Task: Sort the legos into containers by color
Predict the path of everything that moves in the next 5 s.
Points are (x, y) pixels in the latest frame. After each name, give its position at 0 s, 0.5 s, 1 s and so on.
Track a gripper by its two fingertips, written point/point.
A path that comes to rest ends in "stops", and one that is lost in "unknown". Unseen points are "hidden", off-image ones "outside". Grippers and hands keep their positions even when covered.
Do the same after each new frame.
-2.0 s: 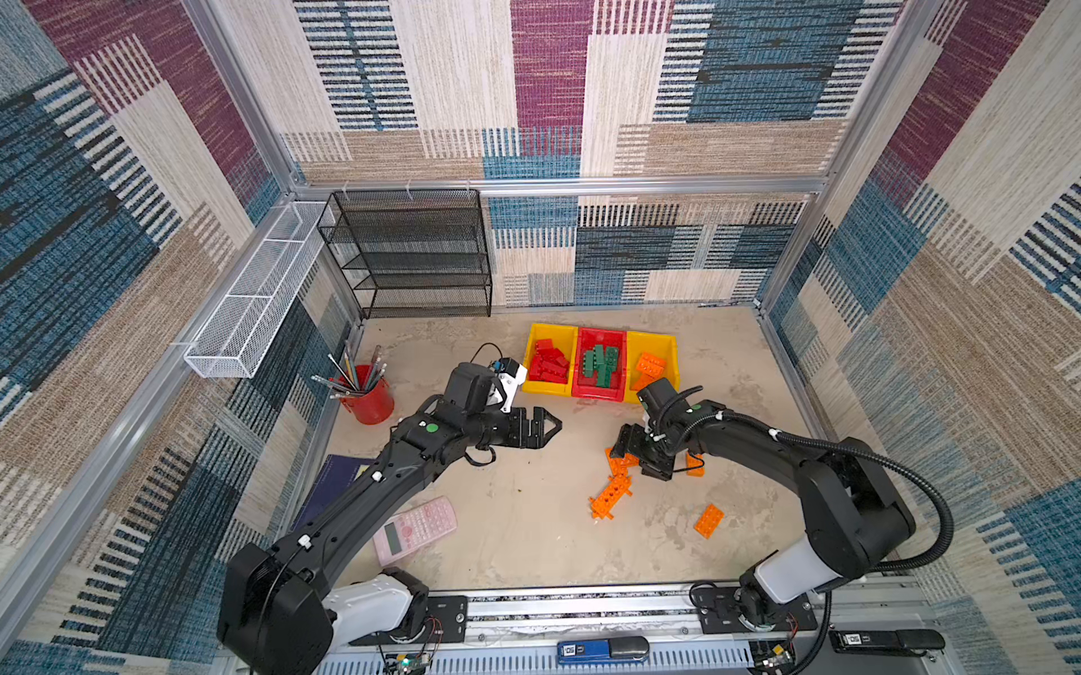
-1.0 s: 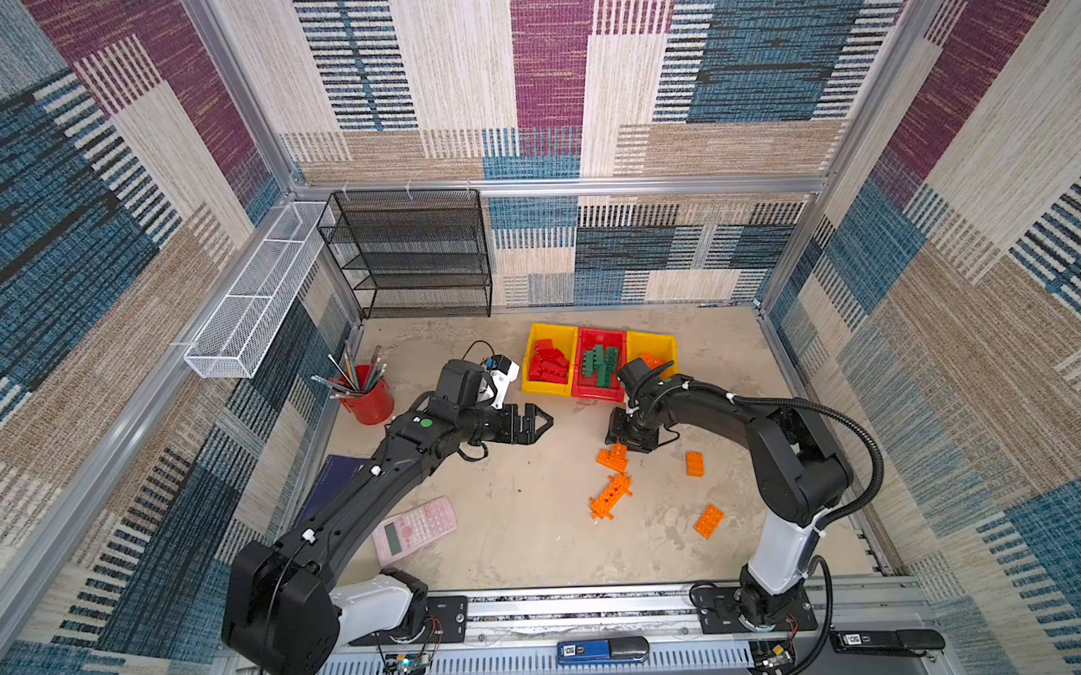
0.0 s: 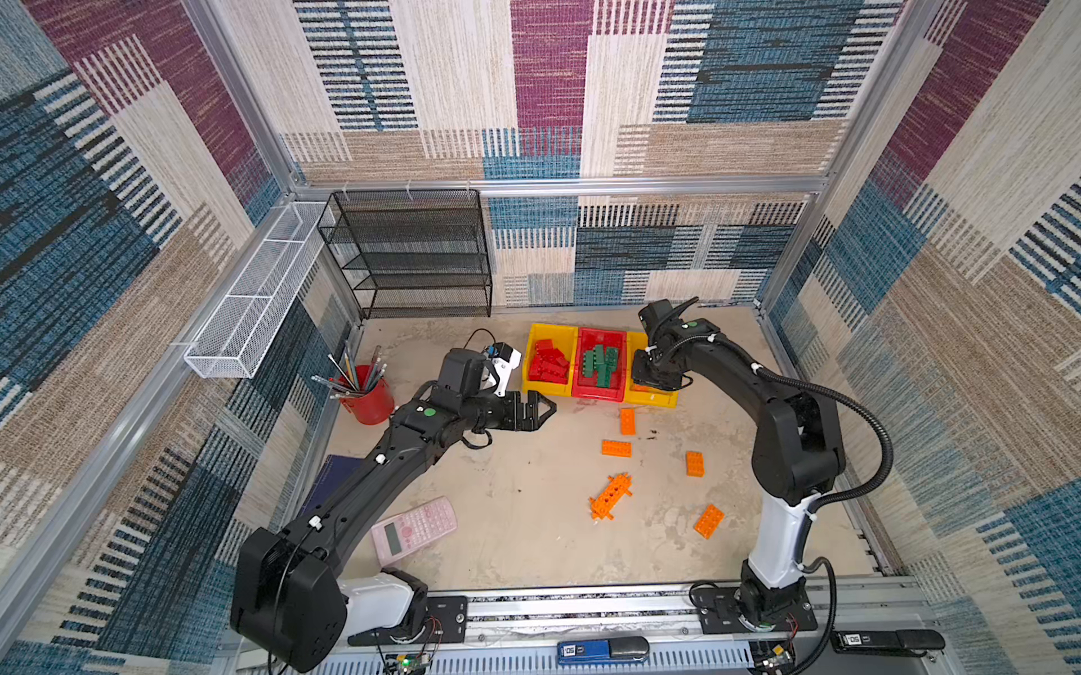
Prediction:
narrow orange lego brick: (627, 420) (630, 429) (630, 432) (631, 429) (635, 398) (645, 377) (645, 374) hidden (645, 375) stops
left gripper: (556, 405)/(554, 410) (555, 397)/(553, 402) (558, 393)/(557, 398) (553, 404)/(551, 409) (550, 404)/(548, 409) (555, 389)/(553, 394) (553, 397)/(551, 402) (541, 427)/(540, 432) stops
right gripper: (635, 380)/(655, 386) (631, 389)/(655, 394) (617, 422)/(643, 427) (619, 425)/(641, 429) (625, 396)/(646, 399) (633, 365)/(659, 372) (630, 361)/(664, 368) (605, 429)/(640, 432) (595, 445)/(634, 450) (601, 449)/(635, 454) (601, 437)/(633, 442)

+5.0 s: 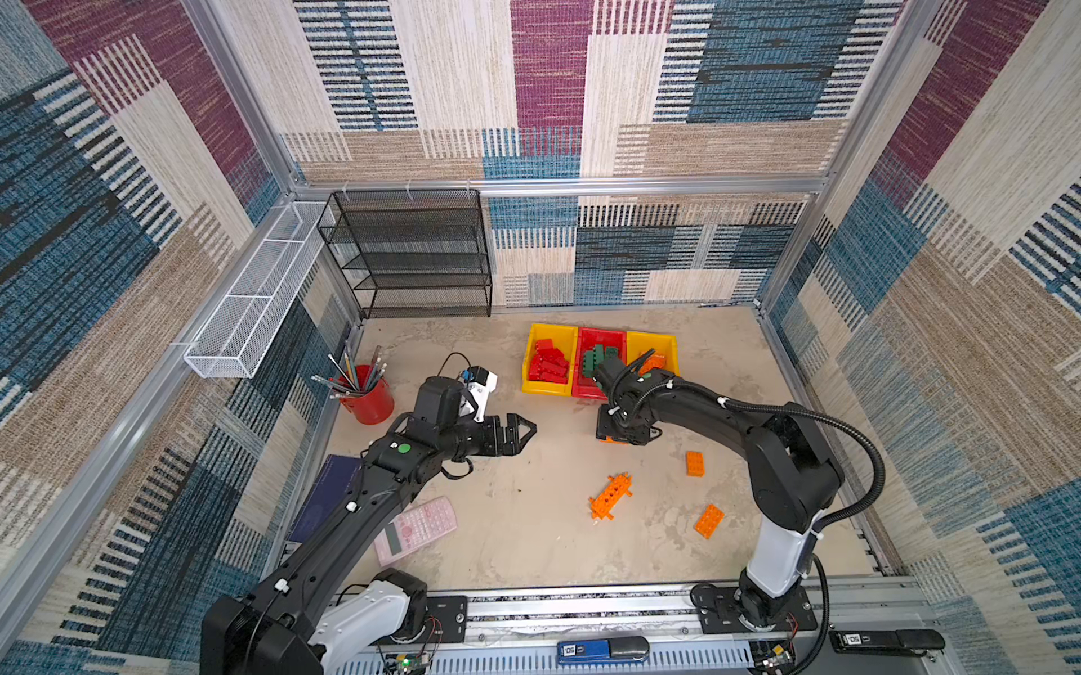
narrow orange lego brick: (618, 437) (618, 434) (635, 405) (654, 371) (654, 368) hidden (654, 368) stops
left gripper: (537, 427)/(535, 432) (537, 425)/(535, 430) (541, 417)/(539, 422) (544, 404)/(542, 409) (543, 404)/(542, 409) (540, 430)/(538, 435) (537, 435)/(535, 440) stops
right gripper: (601, 437)/(633, 442) (601, 434)/(633, 439) (619, 405)/(650, 412) (640, 360)/(670, 369) (627, 362)/(663, 372) (616, 443)/(651, 449) (609, 473)/(642, 483) (597, 485)/(630, 493) (593, 487)/(622, 493) stops

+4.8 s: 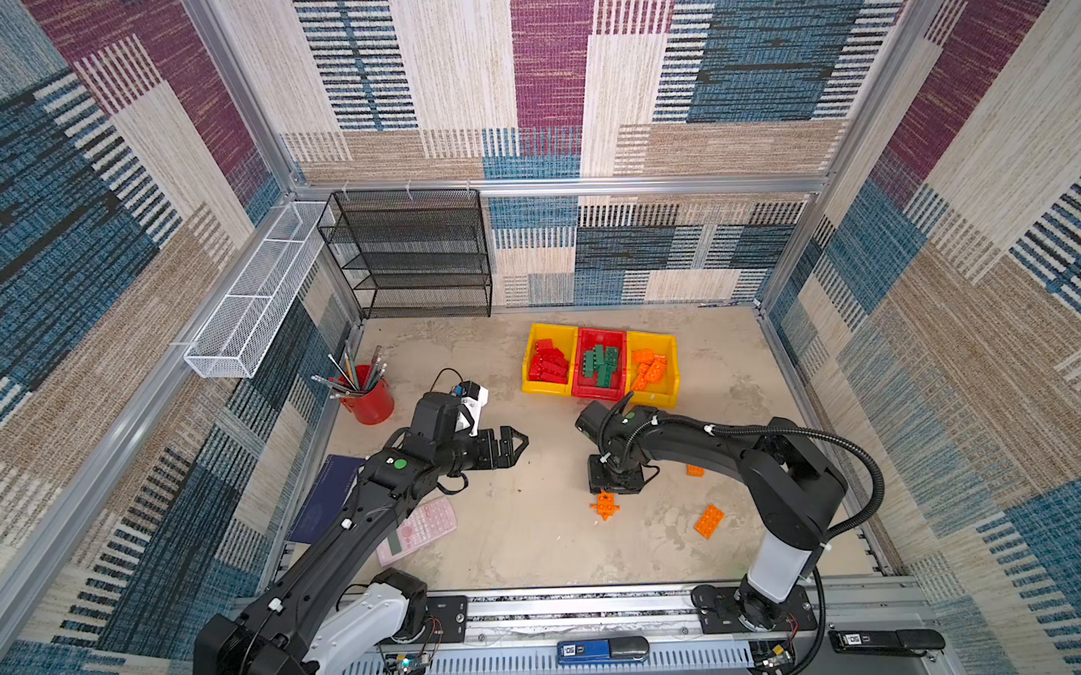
long orange lego chassis: (606, 496) (611, 496) (608, 483) (638, 385) (640, 379) (642, 374) stops
small orange lego brick: (694, 462) (694, 462) (694, 462) (694, 462) (694, 462) (694, 462) (694, 463) (693, 463) (689, 454) (672, 409) (655, 368)
left gripper: (529, 439)/(527, 444) (535, 429)/(534, 434) (542, 418)/(540, 424) (551, 395)/(549, 400) (565, 395)/(563, 401) (580, 396)/(578, 401) (594, 399)/(593, 404) (610, 411)/(608, 416) (620, 418)/(618, 423) (611, 412)/(609, 417) (589, 405)/(587, 410)
right gripper: (595, 489)/(618, 493) (600, 489)/(623, 493) (596, 474)/(620, 478) (627, 378)/(650, 383) (638, 382)/(662, 387) (650, 385)/(673, 390) (661, 396)/(685, 401) (673, 435)/(696, 441) (678, 450)/(701, 457) (665, 403)/(686, 410) (650, 356)/(672, 363)

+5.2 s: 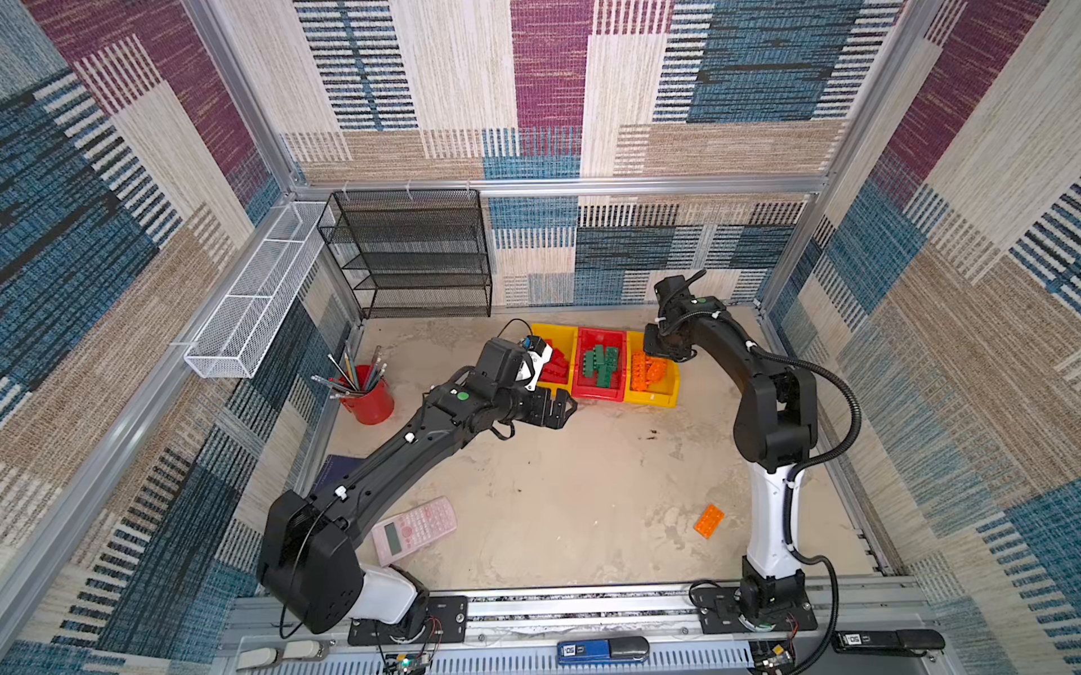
wide orange lego brick: (709, 520) (709, 520) (709, 520) (709, 520) (709, 520) (706, 518) (692, 493) (672, 433) (654, 363) stops
left gripper: (578, 405)/(576, 410) (579, 409)/(577, 414) (597, 415)/(595, 420) (597, 416)/(596, 421) (594, 416)/(592, 421) (588, 413)/(586, 418) (576, 410)/(574, 415) (560, 407)/(558, 412) (535, 403)/(534, 408) (453, 397)/(456, 427) (441, 407)/(444, 437)
right gripper: (647, 353)/(672, 359) (659, 379)/(683, 387) (683, 467)/(712, 483) (689, 498)/(725, 522) (687, 501)/(724, 529) (685, 499)/(719, 526) (677, 479)/(705, 500) (659, 422)/(685, 438) (640, 351)/(665, 361) (647, 341)/(645, 364) (689, 383)/(684, 413)

